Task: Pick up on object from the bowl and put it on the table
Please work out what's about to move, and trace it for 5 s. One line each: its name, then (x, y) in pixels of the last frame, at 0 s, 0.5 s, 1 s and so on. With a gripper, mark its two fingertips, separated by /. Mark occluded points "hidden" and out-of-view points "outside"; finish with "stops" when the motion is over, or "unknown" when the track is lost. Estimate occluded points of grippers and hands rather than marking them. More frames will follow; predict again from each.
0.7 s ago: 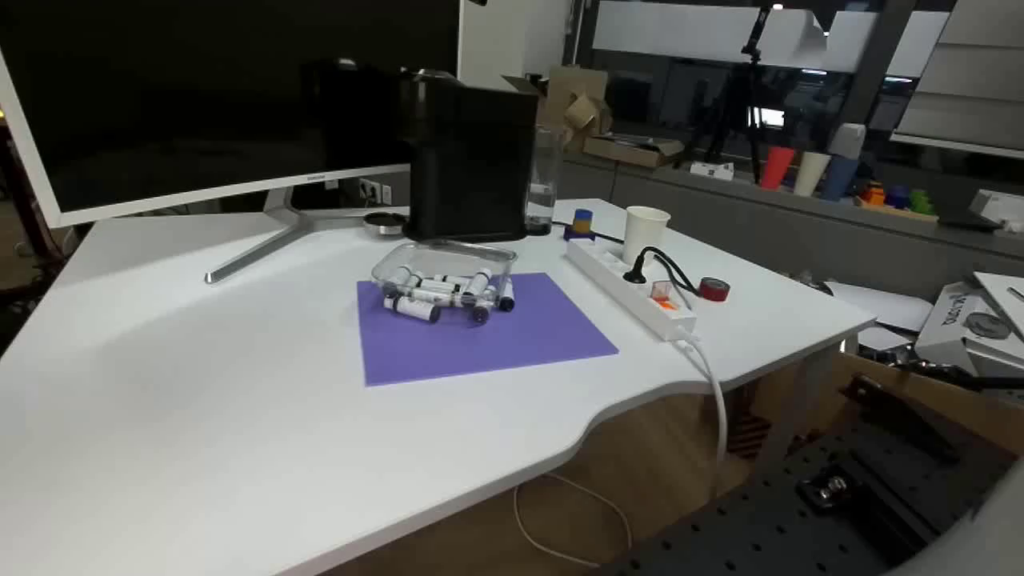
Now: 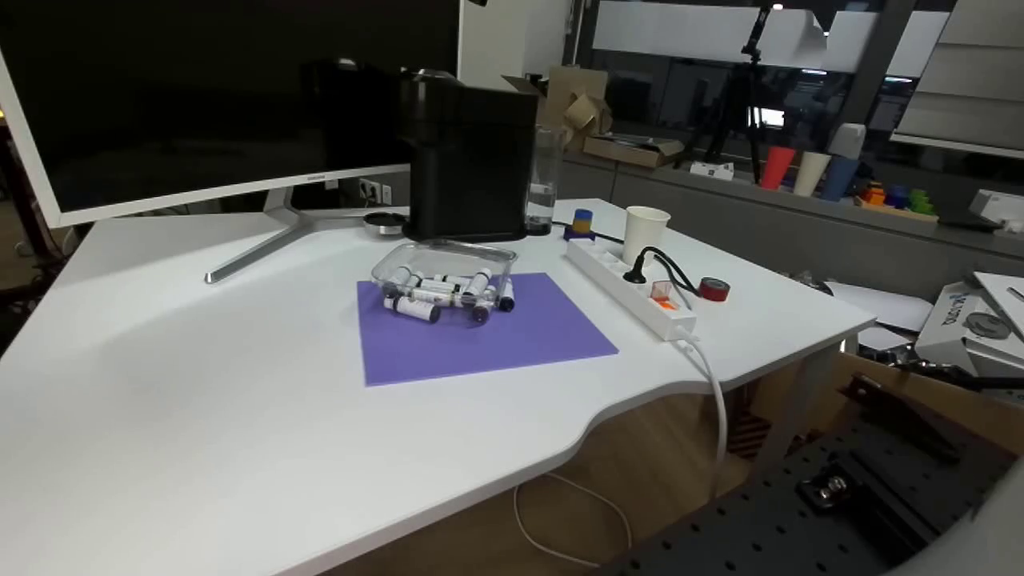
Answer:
gripper: outside (493, 21)/outside (570, 112)/(495, 88) (551, 161)/(481, 145) (529, 189)/(464, 177) (535, 210)/(473, 202) (529, 245)/(470, 243) (499, 249)/(442, 251) (486, 261)/(429, 264) (486, 274)/(429, 277) (495, 280)/(437, 284)

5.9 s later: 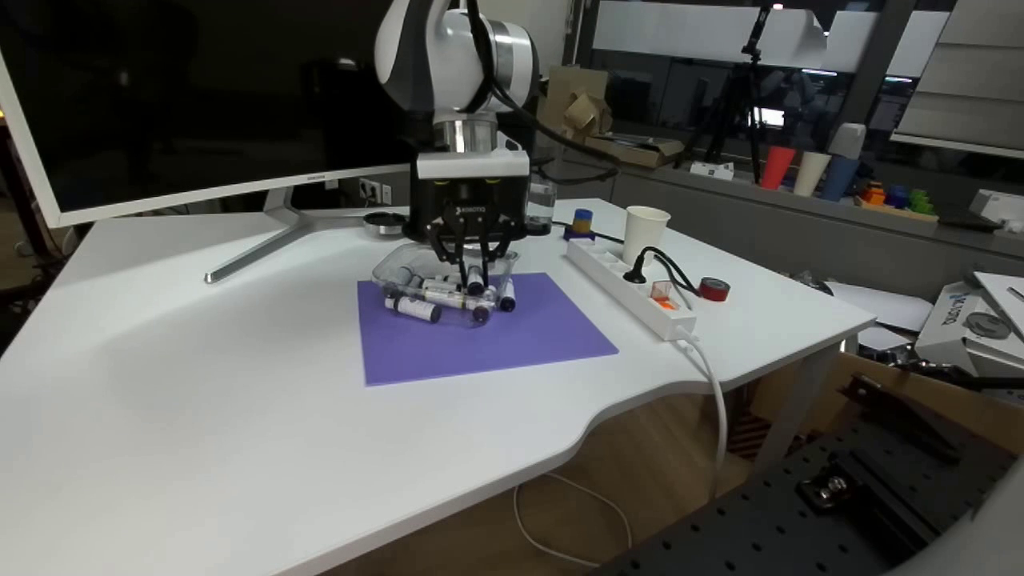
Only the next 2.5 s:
small white bottle with dark cap: (475, 282) (513, 276) (551, 271) (568, 279) (571, 295) (574, 311)
gripper: (484, 285)/(467, 286) (489, 245)/(471, 246) (556, 256)/(537, 256) (591, 290)/(574, 288) (586, 307)/(566, 303) (592, 300)/(545, 290)

